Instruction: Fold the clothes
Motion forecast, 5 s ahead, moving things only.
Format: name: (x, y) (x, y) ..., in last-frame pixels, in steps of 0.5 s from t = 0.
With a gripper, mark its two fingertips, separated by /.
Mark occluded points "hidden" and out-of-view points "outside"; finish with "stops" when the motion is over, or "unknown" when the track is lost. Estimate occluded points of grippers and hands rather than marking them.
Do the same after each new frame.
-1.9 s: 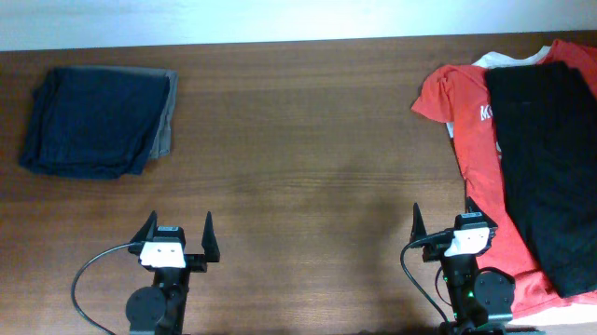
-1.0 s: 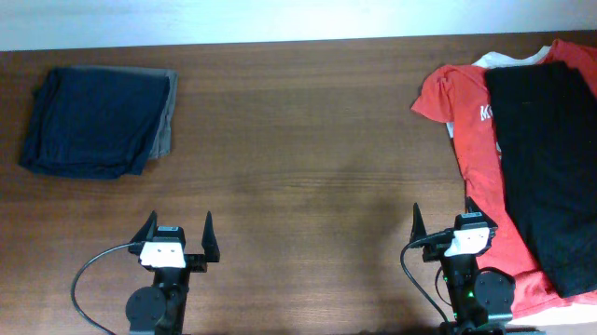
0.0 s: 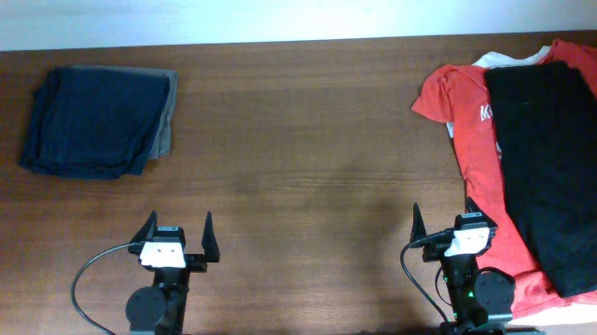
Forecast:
black shorts: (550, 173) (550, 173) (550, 173) (550, 173) (550, 173) (550, 173) (548, 147) (449, 147) (363, 172) (328, 182) (328, 182)
robot's right gripper: (417, 205)/(466, 199) (424, 199)/(473, 195) (462, 104)/(526, 102) (507, 42)/(561, 46) (480, 94)/(518, 96) (495, 101)/(522, 104) (534, 77)/(535, 77) (337, 108)/(338, 108) (237, 170)/(242, 168) (315, 120)/(351, 122) (425, 139)/(428, 139)

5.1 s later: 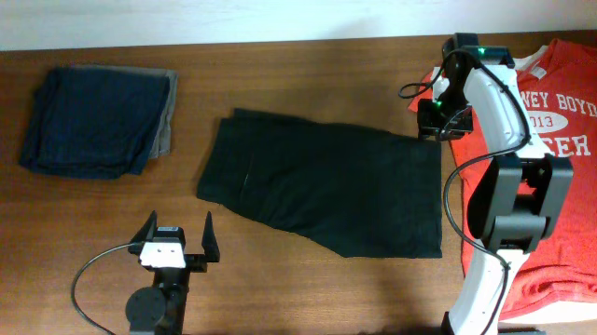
robot's right gripper: (420, 136)/(437, 138) (424, 134)/(444, 134) (414, 144)/(434, 144) (418, 144)/(432, 146) (416, 145)/(433, 143) (417, 143)/(435, 140) (417, 140)/(434, 137) (419, 144)/(436, 140) (417, 146)/(430, 143) (423, 145)/(423, 145) (399, 148)/(399, 148)

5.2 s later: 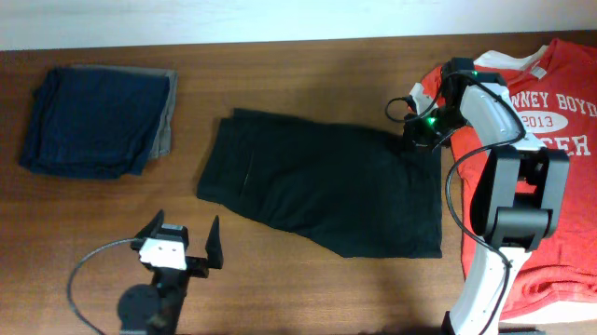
black shorts: (328, 182) (328, 182) (328, 182) (328, 182) (328, 182) (324, 160) (320, 138) stops
robot's left gripper: (164, 211)/(215, 217) (190, 116)/(222, 122) (215, 123)/(239, 134) (222, 125)/(236, 130) (223, 127)/(223, 127) (232, 176)/(232, 176) (229, 131)/(229, 131) (200, 132)/(202, 133) (199, 118)/(218, 118) (193, 84)/(211, 87) (205, 96)/(220, 99)
robot's right gripper: (399, 149)/(399, 149) (400, 148)/(400, 148) (401, 149)/(401, 149) (401, 148)/(401, 148) (404, 152)/(404, 152) (410, 196)/(410, 196) (381, 132)/(382, 132) (402, 151)/(402, 151) (398, 162)/(398, 162) stops

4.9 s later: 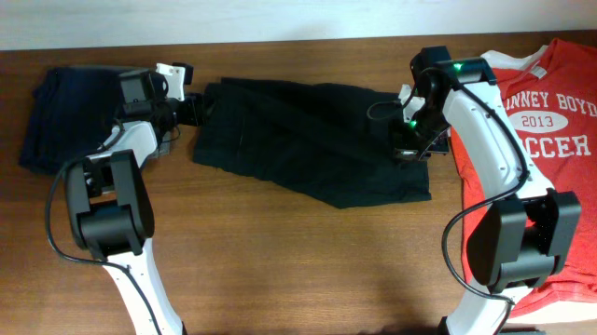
black shorts: (317, 140) (317, 140) (317, 140) (317, 140) (317, 140) (320, 140) (321, 131) (318, 127) (316, 147) (314, 177) (313, 187)
robot's left gripper: (203, 97)/(220, 99) (210, 99)/(219, 100) (208, 102)/(218, 104) (213, 98)/(220, 100) (222, 96)/(228, 97) (208, 114)/(208, 114) (223, 181)/(223, 181) (218, 158)/(218, 158) (200, 219)/(200, 219) (178, 245)/(211, 239) (198, 201)/(200, 201)
robot's right gripper: (398, 161)/(398, 161) (398, 161)/(398, 161) (398, 161)/(398, 161) (397, 160)/(398, 160) (397, 160)/(398, 160) (399, 173)/(400, 173) (391, 220)/(392, 220) (389, 187)/(390, 187) (403, 229)/(404, 229) (402, 297)/(404, 297) (391, 268)/(400, 269)

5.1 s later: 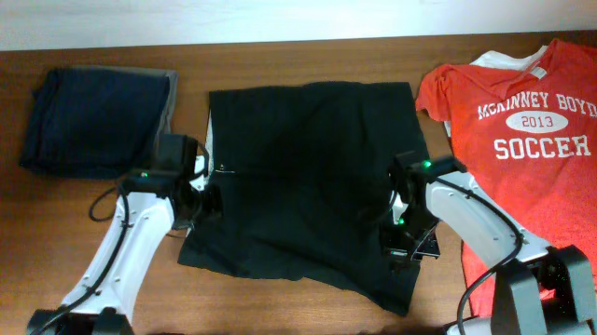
black shorts: (312, 187) (313, 192) (314, 199) (314, 199) (317, 198) (326, 193) (326, 193) (326, 193) (326, 193) (311, 188) (302, 186)
robot's left gripper: (210, 213)/(210, 213) (211, 246)/(211, 246) (201, 189)/(207, 188) (229, 202)/(229, 202) (225, 200)/(225, 200) (218, 214)/(218, 214) (212, 271)/(212, 271) (201, 208)/(204, 207) (236, 174)/(236, 174) (227, 160)/(227, 160) (204, 162)/(204, 162)
robot's right gripper: (392, 269)/(392, 269) (383, 309)/(385, 310) (385, 225)/(395, 226) (430, 220)/(431, 220) (434, 199)/(434, 199) (421, 151)/(465, 165) stops

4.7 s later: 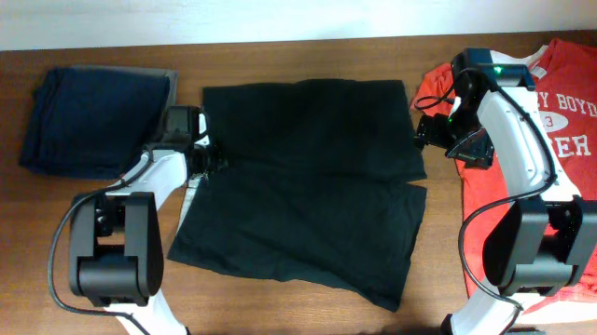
robot's left gripper: (220, 162)/(220, 162) (187, 155)/(187, 155) (176, 203)/(181, 201) (170, 206)/(178, 202) (170, 205)/(179, 202) (170, 205)/(179, 202) (169, 230)/(190, 221) (176, 266)/(191, 250) (174, 262)/(192, 244) (170, 276)/(182, 262) (170, 253)/(170, 253)
robot's right gripper: (420, 152)/(465, 166) (420, 152)/(465, 166) (422, 182)/(423, 182) (394, 268)/(401, 270) (386, 301)/(402, 309) (381, 299)/(397, 309) (386, 300)/(387, 300) (385, 298)/(385, 299) (385, 299)/(386, 299) (385, 299)/(385, 299) (391, 271)/(392, 271)

